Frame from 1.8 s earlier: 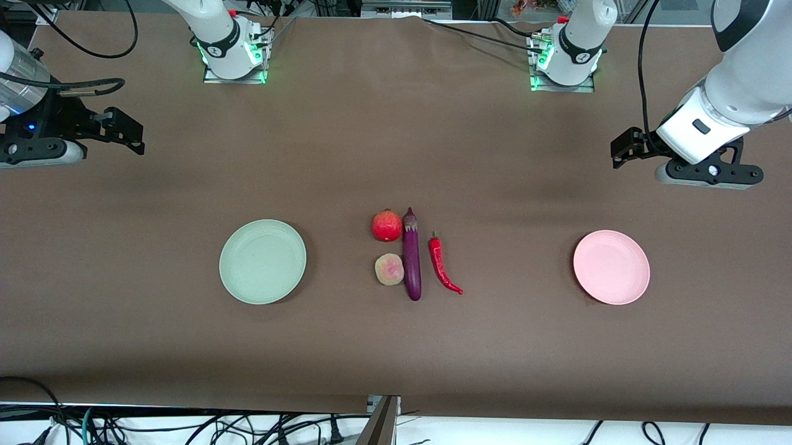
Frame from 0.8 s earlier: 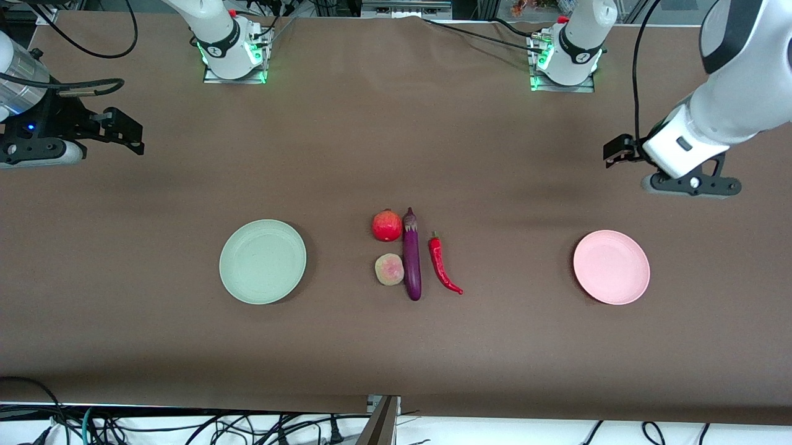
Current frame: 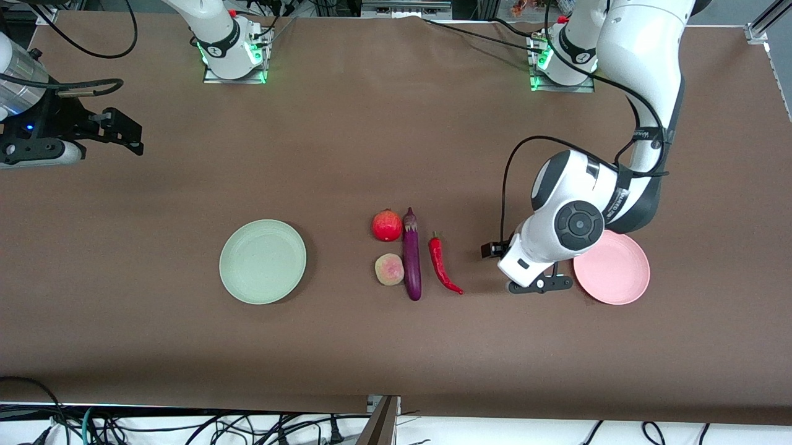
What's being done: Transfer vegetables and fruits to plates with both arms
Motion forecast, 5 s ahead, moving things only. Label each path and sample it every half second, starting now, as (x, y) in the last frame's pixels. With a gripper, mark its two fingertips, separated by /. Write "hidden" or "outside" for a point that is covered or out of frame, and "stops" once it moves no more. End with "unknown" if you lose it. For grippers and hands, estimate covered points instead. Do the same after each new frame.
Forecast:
red chili pepper: (442, 266) (442, 266) (442, 266) (442, 266) (442, 266) hidden hidden hidden (608, 265) (603, 265) (596, 267)
robot's left gripper: (490, 253)/(526, 249) (470, 276)/(501, 260) (464, 284)/(491, 266) (464, 284)/(489, 265) (435, 280)/(456, 261) (432, 272)/(443, 264) (457, 271)/(462, 268) (525, 265)/(532, 266) (606, 265)/(613, 268) (593, 263)/(604, 267) (583, 260)/(617, 273)
robot's right gripper: (87, 155)/(139, 151) (87, 155)/(140, 151) (87, 155)/(140, 151) (87, 155)/(140, 151) (88, 155)/(140, 151) (88, 155)/(140, 151) (88, 155)/(140, 151) (88, 155)/(140, 151) (103, 165)/(152, 160) (162, 191)/(206, 184) (280, 213)/(319, 212)

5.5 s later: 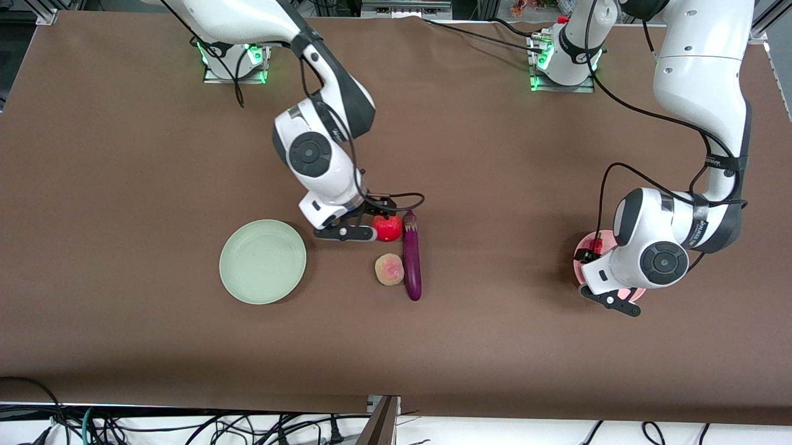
red pomegranate: (387, 225) (387, 225) (387, 225) (379, 227) (331, 240) (251, 261) (245, 265) stops
purple eggplant: (412, 255) (412, 255) (412, 255) (412, 255) (412, 255) (412, 255) (412, 255) (412, 255) (419, 261) (480, 266) (563, 269)
robot's left gripper: (583, 260)/(617, 273) (583, 260)/(617, 274) (581, 260)/(616, 274) (572, 258)/(607, 272) (545, 247)/(579, 258) (470, 224)/(501, 235) (416, 242)/(449, 250) (400, 247)/(431, 255) (408, 255)/(422, 258) (454, 273)/(468, 276) (560, 263)/(572, 269)
robot's right gripper: (349, 215)/(384, 217) (364, 221)/(397, 222) (369, 226)/(401, 226) (370, 229)/(397, 229) (312, 238)/(343, 236) (228, 262)/(258, 257) (231, 267)/(259, 262) (226, 268)/(259, 263) (242, 265)/(276, 262) (285, 254)/(320, 257) (351, 252)/(381, 264)

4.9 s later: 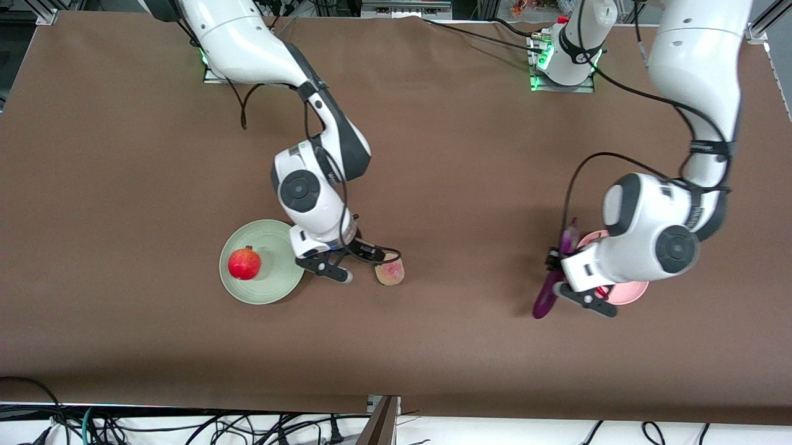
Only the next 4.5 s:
purple eggplant: (557, 271) (618, 255) (631, 261) stops
pale pink peach: (390, 269) (390, 269) (390, 269) (379, 269) (309, 269) (278, 261) stops
robot's left gripper: (550, 266)/(562, 272) (610, 252)/(622, 258) (621, 255)/(638, 265) (610, 250)/(640, 271) (577, 220)/(614, 235) (636, 175)/(689, 184) (639, 162)/(689, 168) (644, 162)/(695, 168) stops
robot's right gripper: (345, 252)/(376, 263) (371, 259)/(400, 271) (375, 261)/(400, 272) (370, 263)/(393, 272) (291, 268)/(318, 270) (260, 259)/(285, 258) (250, 255)/(284, 254) (202, 224)/(240, 223) (132, 146)/(179, 144) (117, 147)/(164, 143)

